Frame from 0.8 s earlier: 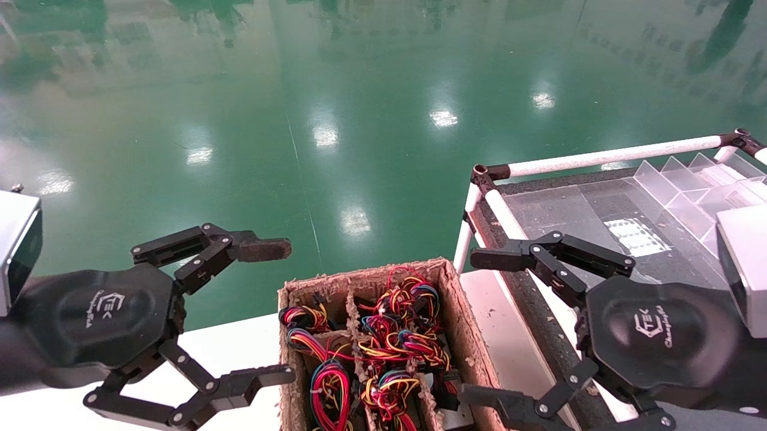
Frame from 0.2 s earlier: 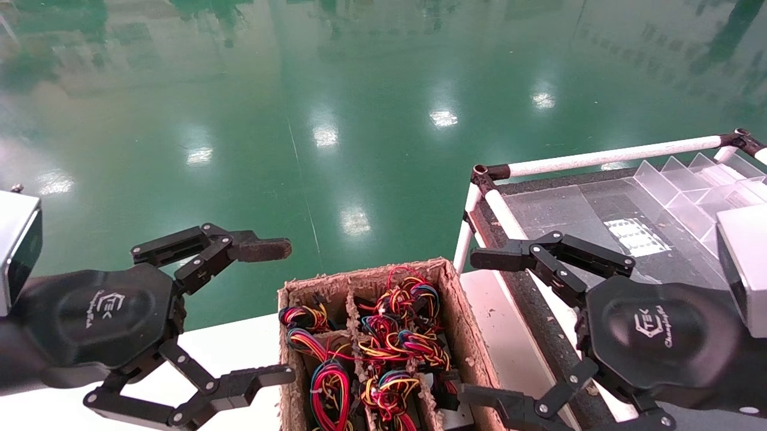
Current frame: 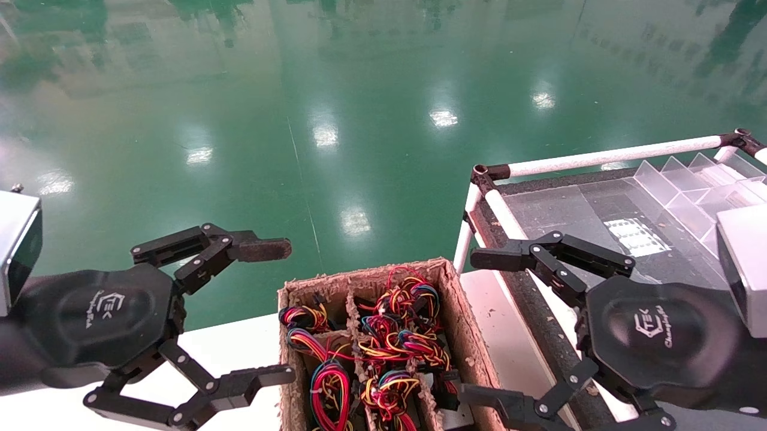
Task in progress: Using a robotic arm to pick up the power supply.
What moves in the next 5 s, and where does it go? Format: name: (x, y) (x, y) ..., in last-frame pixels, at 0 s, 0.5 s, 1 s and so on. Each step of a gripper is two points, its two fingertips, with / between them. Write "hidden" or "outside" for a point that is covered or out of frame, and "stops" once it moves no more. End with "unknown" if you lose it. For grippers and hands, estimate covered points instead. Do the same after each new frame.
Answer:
robot's left gripper: (289, 376)/(291, 247) (294, 368)/(296, 251) (308, 342)/(307, 268) (315, 315)/(314, 289) (316, 305)/(315, 299) (315, 312)/(315, 292) (309, 338)/(309, 271) (296, 365)/(297, 253) (289, 375)/(292, 247) stops
robot's right gripper: (463, 391)/(470, 283) (463, 391)/(470, 283) (463, 391)/(470, 283) (463, 391)/(470, 283) (463, 391)/(470, 283) (463, 391)/(470, 283) (461, 384)/(470, 286) (442, 387)/(454, 314) (433, 378)/(446, 317) (423, 372)/(437, 319) (416, 366)/(426, 331)

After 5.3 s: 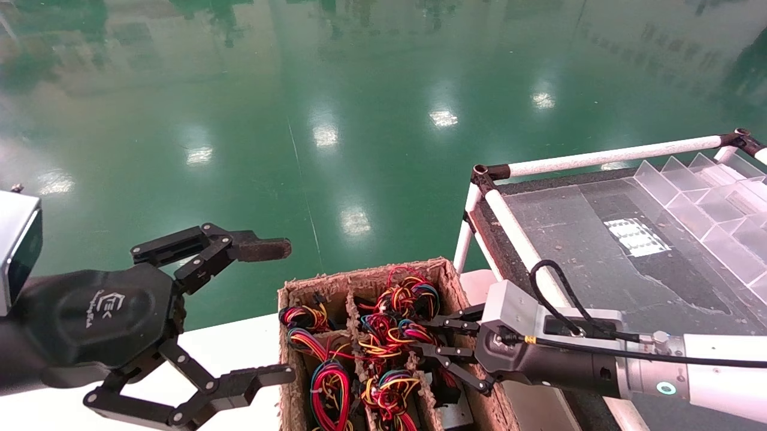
gray power supply with colored cables: (441, 393) (443, 374) (452, 340) (473, 244) (499, 142) (546, 148) (536, 165) (528, 165) (522, 163) (517, 168) (516, 169)
robot's right gripper: (417, 354)/(423, 334) (428, 318)/(430, 310) (448, 257)/(451, 250) (487, 126)/(491, 118) (527, 45)/(532, 38) (561, 54)/(566, 49) (531, 83)/(535, 78) (524, 88)/(528, 83) (526, 89)/(531, 82) (519, 89)/(532, 72) (511, 90)/(541, 59)

